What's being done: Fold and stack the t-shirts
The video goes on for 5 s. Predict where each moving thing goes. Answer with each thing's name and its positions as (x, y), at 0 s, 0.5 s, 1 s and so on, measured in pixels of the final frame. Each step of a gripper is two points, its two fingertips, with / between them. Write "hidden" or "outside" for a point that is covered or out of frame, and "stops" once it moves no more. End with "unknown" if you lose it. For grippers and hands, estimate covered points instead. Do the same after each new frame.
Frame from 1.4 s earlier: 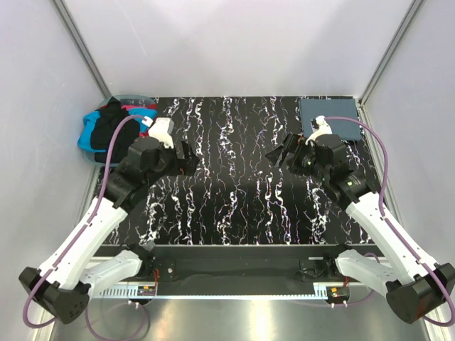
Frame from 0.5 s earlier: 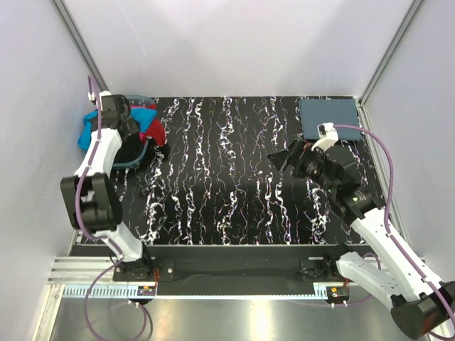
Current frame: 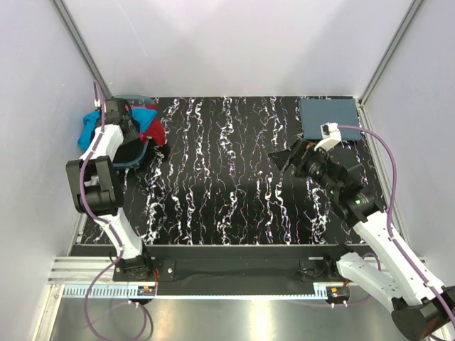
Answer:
black t-shirt with blue star: (115, 132) (139, 126) (162, 120) (186, 151) (200, 186) (198, 187) (190, 183) (188, 188) (195, 199) (201, 211) (203, 215)
left gripper: (137, 136)/(128, 142) (144, 101)/(138, 106) (151, 66)/(149, 70) (170, 87)/(168, 92) (168, 143)/(166, 148) (170, 142)/(168, 146) (162, 130)/(160, 134) (161, 134)/(157, 139) (177, 148)/(170, 153) (193, 162)/(183, 167) (193, 166)/(183, 173)
right gripper: (268, 154)/(282, 171) (267, 152)/(280, 169) (266, 150)/(279, 166) (273, 150)/(285, 166) (264, 171)/(277, 183) (260, 179)/(275, 189) (275, 181)/(291, 193) (281, 180)/(296, 196) (268, 177)/(282, 193) (255, 175)/(269, 191) (244, 175)/(255, 191)

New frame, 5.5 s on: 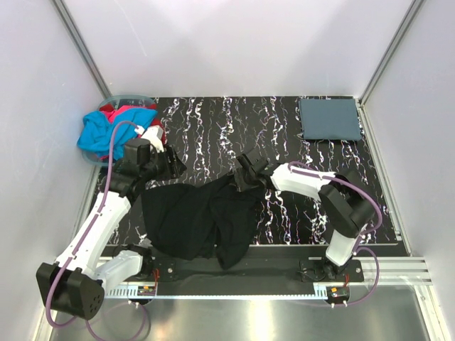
black t-shirt with blue star: (203, 215) (203, 215) (203, 215) (203, 214) (204, 214) (206, 213) (207, 212) (208, 207) (230, 195) (255, 182) (279, 170)
left gripper: (186, 168)/(177, 177) (186, 168)/(177, 177) (186, 168)/(177, 177) (186, 168)/(177, 177) (187, 168)/(177, 177) (191, 173)/(177, 178) (199, 183)/(183, 182) (195, 168)/(190, 169) (197, 159)/(193, 161) (200, 150)/(196, 153) (202, 142)/(199, 146)
right gripper: (233, 176)/(240, 191) (233, 176)/(240, 192) (233, 177)/(239, 195) (232, 181)/(238, 197) (245, 182)/(247, 189) (266, 164)/(269, 168) (280, 168)/(282, 171) (288, 163)/(290, 167) (313, 164)/(315, 168) (341, 166)/(343, 169) (368, 167)/(370, 171)

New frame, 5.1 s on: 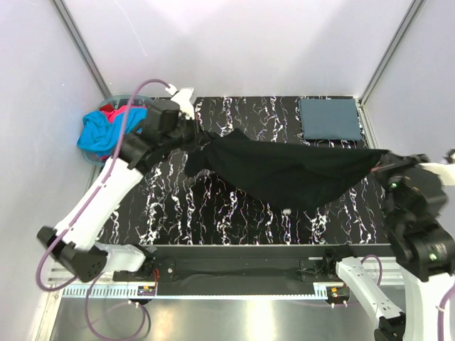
black t-shirt with blue star: (283, 168) (272, 174) (260, 180) (267, 179) (274, 178) (274, 178) (274, 178) (274, 178) (274, 178) (273, 177) (277, 166)
left gripper: (203, 141)/(199, 145) (216, 130)/(209, 133) (229, 120)/(218, 121) (230, 163)/(219, 168) (229, 202)/(218, 211) (231, 202)/(219, 210) (232, 201)/(220, 210) (229, 201)/(221, 206) (228, 202)/(223, 205) (225, 198)/(222, 201) (203, 129)/(200, 132)
right gripper: (373, 168)/(374, 171) (357, 159)/(359, 163) (342, 151)/(344, 155) (332, 151)/(334, 155) (324, 152)/(326, 155) (325, 154)/(327, 158) (322, 155)/(325, 158) (321, 154)/(323, 157) (321, 153)/(323, 156) (319, 151)/(321, 155) (343, 121)/(345, 125)

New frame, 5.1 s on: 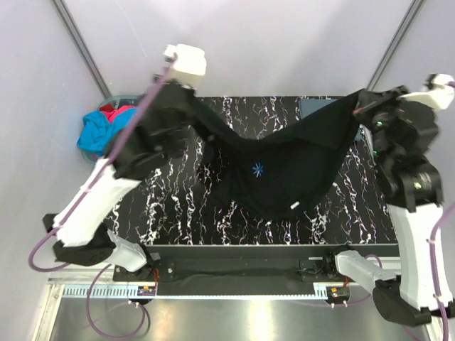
black t-shirt with blue star: (279, 162) (260, 163) (273, 193) (262, 124) (282, 132) (279, 162) (262, 190) (250, 180) (246, 172) (245, 176) (245, 183)
left gripper: (194, 102)/(191, 105) (144, 94)/(141, 98) (191, 109)/(189, 112) (168, 82)/(166, 86) (126, 94)/(124, 98) (137, 108)/(135, 112) (172, 118)/(170, 122) (172, 119)/(169, 122) (166, 116)/(163, 118) (160, 122)/(157, 124) (160, 136)/(157, 138)
right gripper: (353, 109)/(355, 114) (400, 108)/(402, 112) (333, 92)/(335, 95) (348, 54)/(350, 58) outside outside (315, 67)/(317, 71) (302, 82)/(305, 85) (300, 87)/(303, 90) (309, 99)/(312, 102) (314, 130)/(316, 134)

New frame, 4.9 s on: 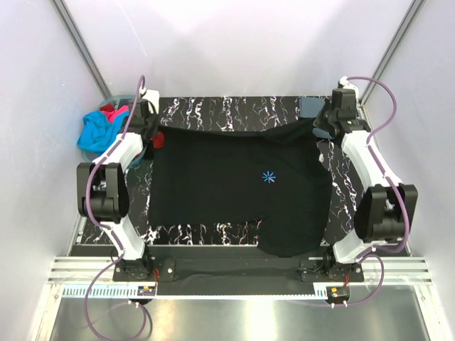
black t-shirt with blue star: (245, 182) (245, 185) (245, 186) (245, 187) (245, 187) (245, 187) (247, 187) (255, 189) stops
left gripper: (158, 131)/(155, 133) (166, 152)/(163, 154) (166, 157)/(163, 159) (167, 163)/(163, 164) (169, 161)/(161, 163) (169, 144)/(161, 148) (191, 138)/(184, 146) (206, 133)/(198, 141) (208, 148)/(197, 150) (204, 155)/(192, 156) (203, 156)/(191, 156)
right gripper: (314, 123)/(316, 126) (314, 151)/(316, 155) (312, 159)/(314, 163) (309, 167)/(312, 171) (307, 173)/(316, 182) (316, 171)/(328, 183) (325, 172)/(334, 184) (349, 175)/(354, 185) (329, 136)/(339, 147) (313, 130)/(326, 137) (303, 136)/(315, 138)

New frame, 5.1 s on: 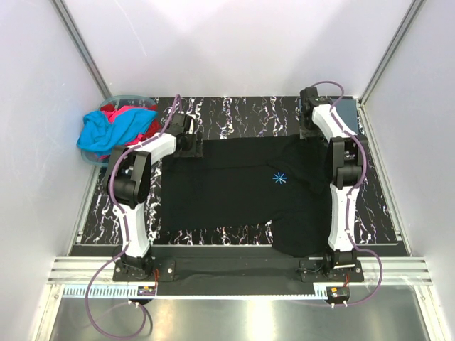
right gripper: (301, 137)/(312, 138) (313, 138)/(318, 139) (330, 132)/(333, 135) (333, 136)/(336, 139) (328, 129)/(332, 134) (333, 128)/(341, 139) (338, 140)/(348, 154) (336, 156)/(346, 166) (337, 171)/(347, 179) (341, 163)/(349, 171) (333, 131)/(344, 140)

